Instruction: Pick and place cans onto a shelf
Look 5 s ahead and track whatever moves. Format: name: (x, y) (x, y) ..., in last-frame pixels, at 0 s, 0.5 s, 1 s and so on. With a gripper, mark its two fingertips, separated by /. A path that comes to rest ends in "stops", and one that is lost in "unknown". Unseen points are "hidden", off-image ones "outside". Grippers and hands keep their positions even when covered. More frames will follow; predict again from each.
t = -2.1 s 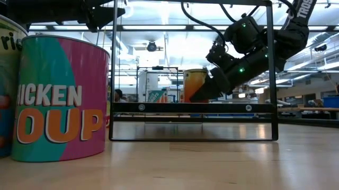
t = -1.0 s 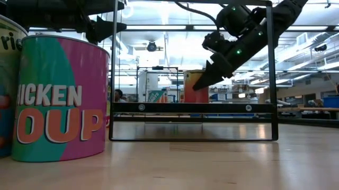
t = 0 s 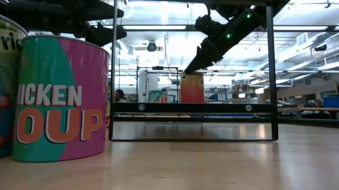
blue and yellow tomato can: hidden hidden hidden hidden hidden hidden hidden hidden hidden (108, 102) (115, 84)
robot's left gripper: (127, 33)/(123, 14) (118, 15)/outside (107, 10)/outside (72, 55)/(65, 38) (67, 64)/(55, 50) (59, 82)/(47, 80) (57, 79)/(45, 74) (75, 96)/(68, 99) (98, 100)/(95, 103) (108, 99)/(108, 102) (112, 84)/(111, 84)
robot's right gripper: (185, 71)/(189, 68) (177, 45)/(180, 46) (193, 48)/(194, 45) (199, 49)/(200, 43) (205, 39)/(206, 35) (208, 35)/(208, 34) (207, 35)/(208, 34) stops

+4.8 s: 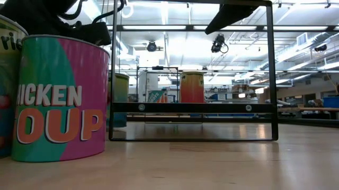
blue and yellow tomato can: (112, 100) (119, 61) (139, 71) (153, 76) (153, 76) (150, 79) (149, 80) (151, 82) (155, 87) (160, 90) (163, 91)
robot's left gripper: (110, 97)/(109, 100) (120, 63)/(119, 58) (148, 75)/(148, 70) (151, 82)/(151, 77) (151, 80)/(151, 75) (148, 83)/(148, 79) (150, 82)/(146, 78) (150, 80)/(149, 80) (145, 74)/(151, 81) (150, 75)/(156, 81) (152, 75)/(157, 81)
robot's right gripper: (207, 32)/(206, 33) (205, 31)/(205, 33) (198, 37)/(197, 38) (196, 35)/(195, 37) (196, 36)/(196, 37) (196, 35)/(196, 37) (196, 35)/(195, 37) (196, 35)/(195, 37) (196, 44)/(196, 44) (196, 50)/(198, 48) (207, 44)/(208, 44)

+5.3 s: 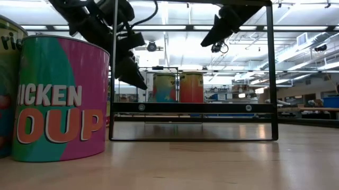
orange and yellow pineapple can: (192, 90) (192, 90) (192, 90) (192, 90) (192, 90) (192, 90) (190, 90) (188, 90) (185, 90) stops
robot's left gripper: (143, 79)/(146, 87) (137, 73)/(139, 77) (131, 78)/(135, 81) (131, 78)/(135, 81) (132, 76)/(138, 79) (134, 75)/(141, 76) (134, 75)/(141, 76) (134, 75)/(141, 75) (135, 75)/(142, 75) (133, 77)/(139, 77) (131, 78)/(137, 78)
robot's right gripper: (201, 46)/(204, 46) (198, 49)/(202, 49) (194, 46)/(200, 47) (200, 65)/(206, 66) (202, 76)/(204, 78) (200, 93)/(200, 94) (193, 100)/(193, 100) (189, 96)/(189, 96) (181, 101)/(182, 101) (180, 101)/(181, 101) (184, 91)/(186, 91)

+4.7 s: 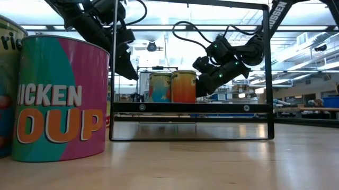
small red and white can: hidden hidden (193, 43) (191, 55) (188, 75) (184, 82) (181, 89) (181, 94) (183, 97) stops
robot's left gripper: (132, 78)/(138, 79) (132, 77)/(139, 76) (136, 74)/(142, 73) (136, 74)/(143, 72) (132, 77)/(139, 75) (132, 77)/(139, 75) (132, 77)/(139, 75) (132, 78)/(139, 76) (129, 80)/(135, 79) (127, 82)/(133, 81) (127, 82)/(133, 80)
robot's right gripper: (181, 98)/(181, 98) (187, 80)/(188, 80) (190, 50)/(189, 53) (192, 50)/(185, 56) (186, 75)/(181, 81) (177, 86)/(173, 91) (174, 92)/(176, 91) (176, 95)/(178, 94) (178, 97)/(180, 97) (179, 98)/(181, 100) (187, 95)/(188, 98)

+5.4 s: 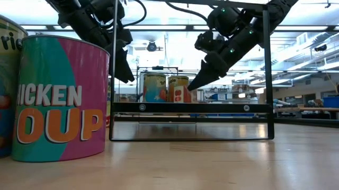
robot's right gripper: (188, 89)/(190, 89) (187, 74)/(189, 75) (185, 84)/(186, 72) (185, 87)/(186, 74) (181, 77)/(184, 66) (178, 76)/(187, 75) (181, 80)/(189, 83) (179, 76)/(187, 81) (176, 75)/(184, 81) (165, 87)/(173, 90) (168, 81)/(175, 83)

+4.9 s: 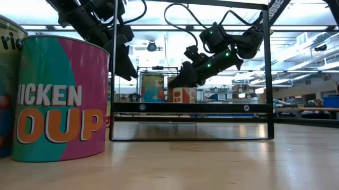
orange and yellow pineapple can: (177, 93) (186, 71) (194, 55) (195, 62) (196, 69) (197, 79) (196, 85) stops
robot's left gripper: (131, 79)/(137, 76) (128, 82)/(134, 79) (128, 81)/(135, 78) (128, 81)/(135, 78) (128, 81)/(135, 78) (128, 81)/(135, 78) (128, 80)/(133, 76) (114, 71)/(115, 65) (81, 89)/(79, 86) (82, 92)/(83, 94) (77, 104)/(80, 105)
robot's right gripper: (168, 86)/(174, 88) (170, 49)/(175, 53) (187, 55)/(185, 61) (186, 65)/(187, 67) (186, 59)/(185, 64) (190, 69)/(190, 74) (188, 76)/(188, 81) (193, 58)/(193, 64) (200, 49)/(200, 55) (198, 48)/(200, 55) (195, 42)/(200, 53)

